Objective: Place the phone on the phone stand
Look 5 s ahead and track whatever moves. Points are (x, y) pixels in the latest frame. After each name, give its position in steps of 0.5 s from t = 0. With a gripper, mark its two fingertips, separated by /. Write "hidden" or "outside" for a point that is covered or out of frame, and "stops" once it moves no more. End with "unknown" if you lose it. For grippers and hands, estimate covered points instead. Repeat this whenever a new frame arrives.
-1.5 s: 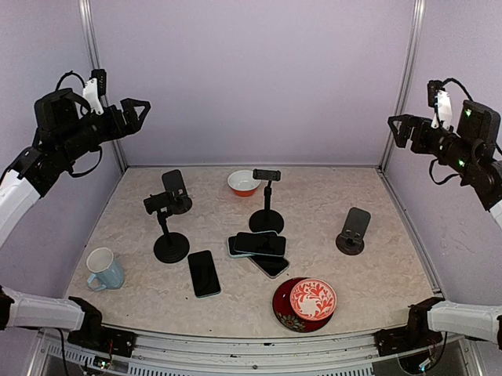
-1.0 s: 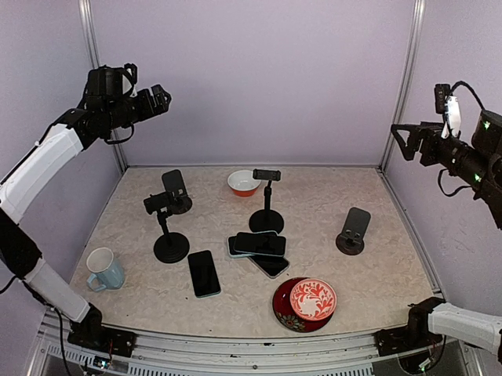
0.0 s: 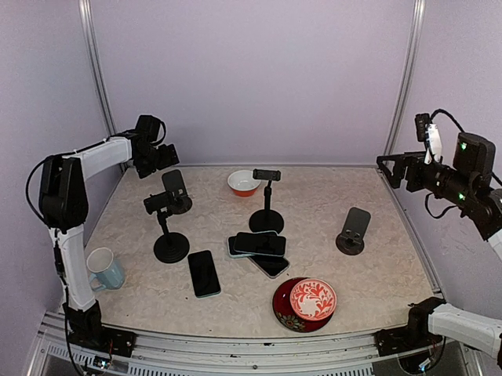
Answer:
black folding phone stand: (177, 192) (177, 192) (177, 192) (186, 183) (194, 174) (202, 167) (203, 172) (204, 176) stops
robot's left gripper: (151, 171)/(176, 161) (163, 172)/(188, 163) (159, 177)/(184, 169) (162, 182)/(184, 176) (169, 180)/(186, 175) (190, 154)/(208, 151) (193, 166)/(210, 164) (191, 167)/(216, 164) (179, 157)/(205, 152) (145, 153)/(174, 144) (129, 196)/(159, 187)
robot's right gripper: (377, 159)/(403, 156) (376, 165)/(403, 161) (376, 170)/(402, 166) (377, 173)/(404, 169) (379, 173)/(405, 170) (379, 175)/(405, 171) (374, 180)/(401, 177) (368, 188)/(394, 185) (367, 202)/(394, 207) (359, 214)/(389, 219) (338, 218)/(368, 221)

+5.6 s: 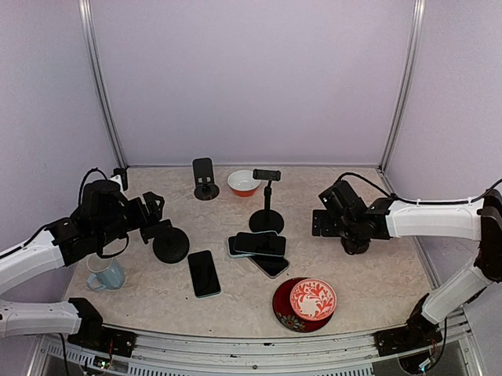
grey folding phone stand: (356, 232) (356, 231) (356, 231) (356, 231) (356, 231) (355, 229) (335, 199) (312, 180) (293, 176) (280, 174) (278, 176)
robot's right gripper: (317, 221)/(348, 222) (342, 211)/(374, 216) (350, 213)/(381, 216) (343, 214)/(373, 215) (349, 211)/(379, 213) (349, 214)/(371, 215) (342, 195)/(363, 198) (300, 162)/(319, 166) (280, 164)/(298, 167) (275, 165)/(294, 167) (274, 166)/(293, 167)

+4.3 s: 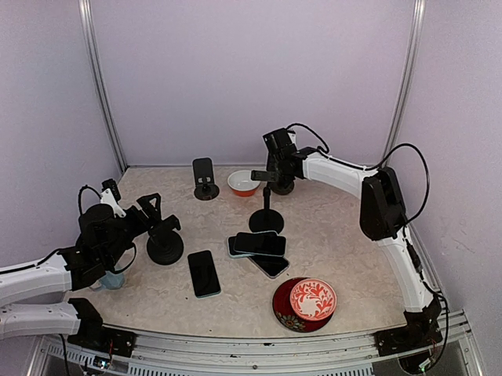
robot's right gripper: (276, 161)/(295, 164) (275, 166)/(293, 167) (272, 166)/(291, 167) (265, 163)/(292, 164) (263, 147)/(291, 147) (288, 156)/(316, 153) (274, 243)/(299, 226) (264, 263)/(286, 240) (233, 260)/(246, 231) (231, 257)/(241, 230) (246, 257)/(258, 232)

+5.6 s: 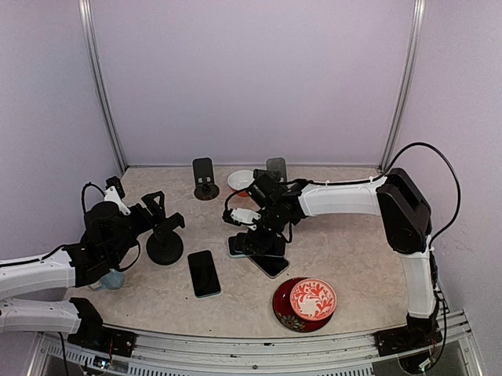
black pole stand with clamp: (267, 204) (267, 205) (267, 205) (267, 205) (267, 205) (267, 205) (266, 206) (267, 208) (283, 205) (288, 207) (288, 211)
black phone with teal edge: (260, 244) (271, 253) (278, 258) stops
robot's right gripper: (245, 253)/(253, 234) (259, 261)/(266, 242) (258, 225)/(276, 201) (272, 171)/(301, 159) (274, 171)/(300, 162) (271, 175)/(294, 167) (274, 176)/(280, 174) (284, 176)/(286, 175) (302, 172)/(303, 172) (305, 173)/(307, 173) (304, 179)/(305, 178)

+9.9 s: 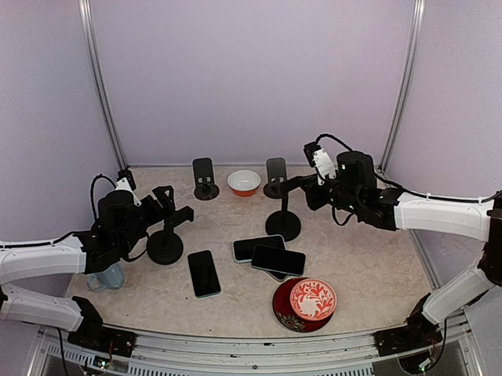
black pole stand with clamp: (285, 211) (287, 210) (302, 202) (307, 201) stops
black phone with teal edge: (278, 260) (278, 262) (278, 262) (278, 262) (278, 262) (278, 262) (278, 262) (278, 262) (278, 261) (275, 255) (271, 246)
robot's right gripper: (299, 182)/(300, 181) (303, 179)/(305, 178) (326, 170)/(328, 170) (321, 174)/(329, 173) (284, 160)/(321, 154) (228, 219)/(255, 193) (247, 255)/(259, 224) (267, 276)/(273, 247) (265, 272)/(270, 245) (262, 269)/(266, 248) (257, 258)/(263, 236)

